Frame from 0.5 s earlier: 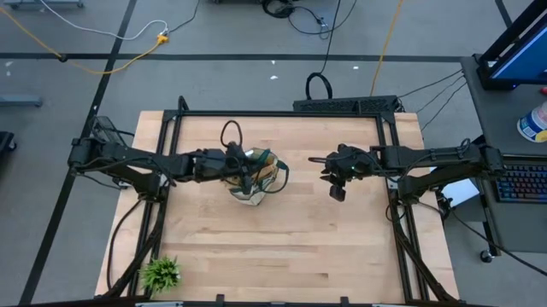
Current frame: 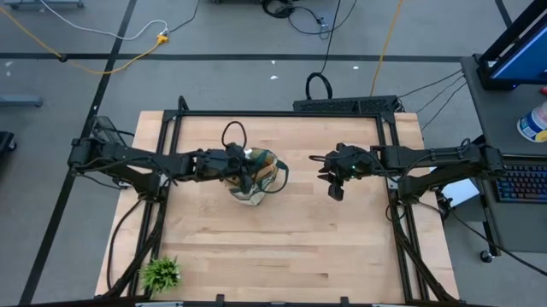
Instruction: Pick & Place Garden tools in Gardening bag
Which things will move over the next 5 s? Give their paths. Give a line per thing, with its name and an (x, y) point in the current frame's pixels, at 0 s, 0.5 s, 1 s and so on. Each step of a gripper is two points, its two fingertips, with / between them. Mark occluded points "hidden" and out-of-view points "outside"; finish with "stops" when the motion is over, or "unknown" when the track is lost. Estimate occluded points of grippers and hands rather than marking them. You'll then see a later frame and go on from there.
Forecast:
robot's left gripper: (261, 164)/(262, 166) (259, 162)/(262, 166) (261, 157)/(263, 161) (253, 150)/(255, 154) (233, 158)/(233, 162) (227, 161)/(227, 166) (219, 165)/(219, 170) (211, 175)/(210, 180) (209, 179)/(208, 184) (214, 182)/(213, 187) (214, 182)/(213, 187)
robot's right gripper: (318, 176)/(319, 172) (317, 176)/(318, 172) (317, 176)/(318, 172) (317, 176)/(318, 172) (318, 175)/(318, 172) (326, 167)/(326, 167) (334, 169)/(334, 168) (334, 176)/(334, 175) (343, 170)/(343, 169) (344, 175)/(344, 174) (350, 179)/(350, 179)

